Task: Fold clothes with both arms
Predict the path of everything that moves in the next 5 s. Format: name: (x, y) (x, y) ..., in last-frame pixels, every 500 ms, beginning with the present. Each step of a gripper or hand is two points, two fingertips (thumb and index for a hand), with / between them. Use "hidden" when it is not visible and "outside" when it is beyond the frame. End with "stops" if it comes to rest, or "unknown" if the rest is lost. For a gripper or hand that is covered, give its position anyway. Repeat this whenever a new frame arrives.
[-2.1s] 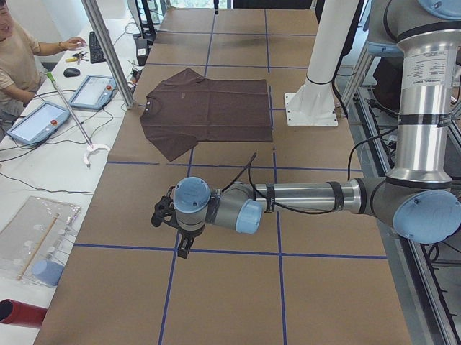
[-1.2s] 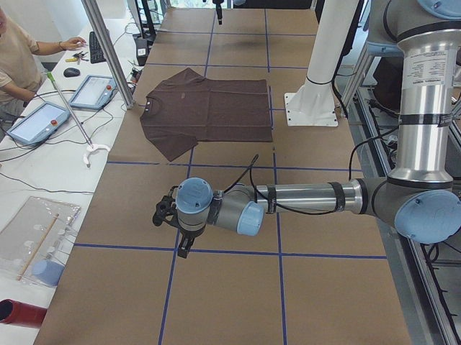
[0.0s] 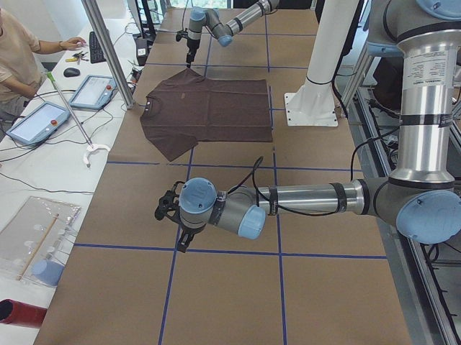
robot's left gripper: (185, 245)/(197, 221) (187, 246)/(199, 222) (187, 246)/(199, 222) (188, 247)/(200, 223) (188, 247)/(200, 223) (188, 246)/(200, 222) (188, 245)/(200, 221) (187, 241)/(199, 218) (179, 225)/(191, 202) (173, 184)/(179, 163) (177, 161)/(179, 143)
robot's right gripper: (189, 67)/(192, 61) (188, 70)/(191, 64) (188, 70)/(191, 66) (188, 70)/(190, 67) (187, 70)/(190, 67) (188, 69)/(188, 69) (186, 77)/(186, 76) (183, 86)/(184, 86) (179, 88)/(183, 85) (180, 79)/(188, 75) (191, 65)/(198, 62)

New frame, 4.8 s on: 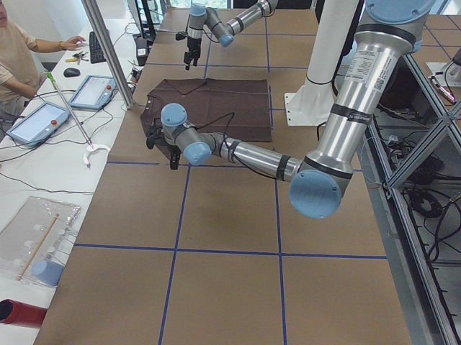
robot's left gripper: (176, 167)/(179, 148) (177, 157)/(178, 142) (175, 160)/(175, 146) (175, 161)/(176, 149) (172, 160)/(173, 150) (169, 161)/(169, 153) (168, 152)/(168, 150) (171, 136)/(171, 136) (174, 127)/(174, 126) (174, 125)/(173, 119) (185, 117)/(184, 108)
robot's right gripper: (188, 69)/(195, 66) (196, 57)/(202, 54) (198, 55)/(203, 52) (198, 54)/(203, 51) (197, 54)/(203, 51) (197, 54)/(202, 51) (197, 54)/(202, 51) (197, 54)/(202, 50) (197, 56)/(203, 53) (199, 61)/(203, 57) (211, 61)/(216, 58)

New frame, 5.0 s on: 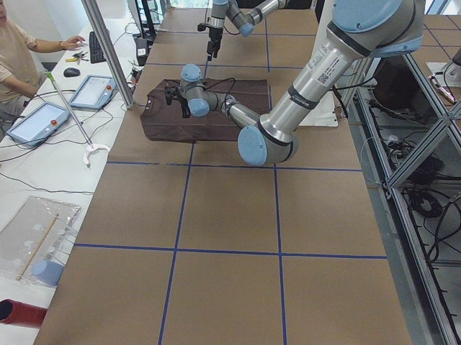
hand on the left: (38, 91)/(36, 98) (38, 91)/(36, 98) (38, 91)/(36, 98) (38, 91)/(36, 98) (38, 91)/(36, 98) (38, 91)/(35, 98) (35, 95)/(33, 102) (32, 99)/(30, 106) (32, 92)/(34, 96) (32, 88)/(36, 92) (32, 91)/(33, 96)
hand on the right: (76, 47)/(86, 42) (76, 47)/(86, 42) (76, 47)/(86, 42) (76, 47)/(86, 42) (76, 47)/(85, 42) (76, 47)/(85, 42) (76, 47)/(85, 42) (76, 47)/(85, 42) (75, 46)/(82, 40) (71, 48)/(77, 43) (63, 57)/(68, 54)
robot's left gripper: (184, 117)/(183, 108) (203, 115)/(202, 104) (206, 114)/(205, 103) (206, 114)/(205, 103) (206, 116)/(205, 105) (206, 117)/(204, 106) (206, 117)/(204, 107) (227, 120)/(224, 109) (260, 137)/(255, 128) (269, 142)/(265, 134) (271, 143)/(267, 136)
robot's right gripper: (210, 61)/(215, 58) (237, 76)/(242, 73) (254, 83)/(260, 79) (259, 83)/(266, 79) (261, 83)/(267, 79) (262, 83)/(266, 80) (265, 81)/(265, 81) (266, 78)/(267, 78) stops

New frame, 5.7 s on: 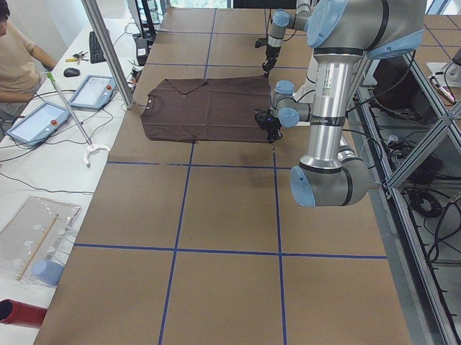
dark brown T-shirt: (207, 110) (208, 109) (213, 110) (219, 111) (211, 112) (205, 113) (201, 114) (198, 114) stops
robot's left gripper: (272, 143)/(268, 138) (271, 139)/(271, 139) (286, 125)/(286, 125) (283, 113)/(283, 113) (251, 120)/(251, 120) (221, 128)/(221, 128) (199, 132)/(199, 131) (189, 129)/(189, 129) (181, 133)/(181, 133) (180, 134)/(180, 133) (180, 136)/(179, 129)
robot's right gripper: (266, 77)/(266, 77) (266, 77)/(266, 77) (274, 74)/(274, 74) (271, 68)/(271, 68) (237, 70)/(237, 70) (211, 71)/(211, 71) (196, 74)/(196, 74) (189, 74)/(190, 74) (185, 74)/(185, 74) (181, 75)/(181, 75) (178, 76)/(182, 75)

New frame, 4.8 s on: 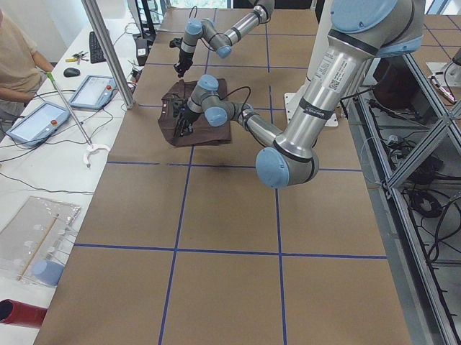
dark brown T-shirt: (196, 114) (196, 114) (196, 114) (196, 114) (196, 114) (196, 113) (203, 110) (235, 97) (250, 92) stops
hand on the left: (33, 95)/(30, 102) (32, 97)/(29, 104) (31, 98)/(28, 105) (29, 101)/(26, 108) (27, 104)/(23, 112) (27, 103)/(24, 110) (29, 100)/(26, 108) (33, 95)/(30, 102) (33, 85)/(32, 91) (31, 69)/(33, 75) (29, 54)/(34, 59)
hand on the right: (48, 73)/(53, 71) (48, 73)/(53, 71) (48, 73)/(53, 71) (48, 73)/(53, 71) (48, 73)/(53, 71) (48, 73)/(53, 71) (47, 73)/(52, 71) (45, 73)/(51, 73) (42, 69)/(45, 71) (36, 61)/(36, 64) (30, 54)/(27, 58)
robot's left gripper: (180, 136)/(179, 131) (181, 133)/(179, 125) (181, 132)/(179, 124) (181, 132)/(179, 124) (181, 131)/(179, 123) (180, 132)/(179, 124) (180, 132)/(179, 124) (180, 133)/(178, 125) (186, 122)/(184, 113) (215, 117)/(212, 108) (240, 122)/(236, 114)
robot's right gripper: (180, 77)/(181, 76) (186, 75)/(194, 72) (209, 77)/(217, 74) (216, 79)/(223, 75) (219, 81)/(225, 78) (222, 81)/(223, 80) (229, 76)/(229, 76) (268, 64)/(268, 64) (293, 69)/(295, 67) (264, 66)/(271, 62) (242, 61)/(249, 59)

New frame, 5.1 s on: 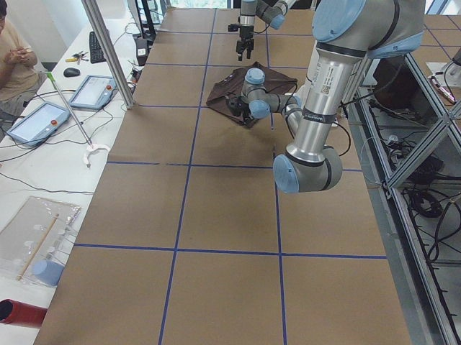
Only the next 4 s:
dark brown T-shirt: (249, 93) (249, 93) (249, 93) (249, 93) (248, 93) (247, 94) (239, 98) (228, 102) (218, 107)
small yellow and black tool: (75, 58) (75, 58) (60, 60) (44, 62) (38, 62) (32, 62) (28, 61) (25, 60) (22, 59)
hand on the left: (29, 50)/(34, 55) (28, 63)/(33, 68) (29, 61)/(34, 65) (32, 57)/(36, 59) (28, 59)/(33, 61) (25, 61)/(30, 63) (22, 59)/(27, 62) (20, 57)/(24, 59) (17, 54)/(22, 57)
hand on the right: (28, 52)/(24, 56) (67, 57)/(75, 57) (54, 54)/(61, 57) (35, 50)/(40, 58) (31, 51)/(34, 59) (26, 51)/(29, 59) (25, 51)/(26, 58) (24, 51)/(24, 58) (24, 50)/(22, 57)
robot's left gripper: (243, 124)/(238, 116) (249, 127)/(244, 119) (251, 128)/(246, 121) (254, 129)/(250, 123) (252, 125)/(252, 125) (250, 121)/(250, 121) (229, 121)/(229, 121) (191, 116)/(191, 116) (183, 108)/(183, 107)

